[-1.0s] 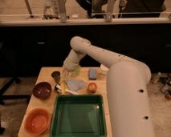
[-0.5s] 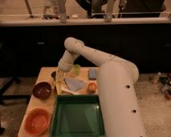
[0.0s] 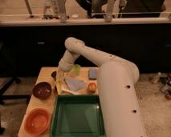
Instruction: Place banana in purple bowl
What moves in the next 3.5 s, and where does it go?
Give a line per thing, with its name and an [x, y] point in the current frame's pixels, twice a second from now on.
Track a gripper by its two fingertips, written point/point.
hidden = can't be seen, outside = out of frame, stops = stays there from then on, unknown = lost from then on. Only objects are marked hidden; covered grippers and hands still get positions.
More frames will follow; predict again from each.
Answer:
yellow banana: [59, 87] [55, 88] [49, 89] [44, 90] [42, 91] [41, 91] [39, 91] [39, 91]
robot's right gripper: [59, 81]/[58, 80] [55, 81]/[54, 80] [47, 81]/[46, 81] [42, 83]/[41, 83] [41, 85]/[39, 85] [38, 85]/[37, 85] [38, 85]/[35, 84] [44, 87]/[29, 83]

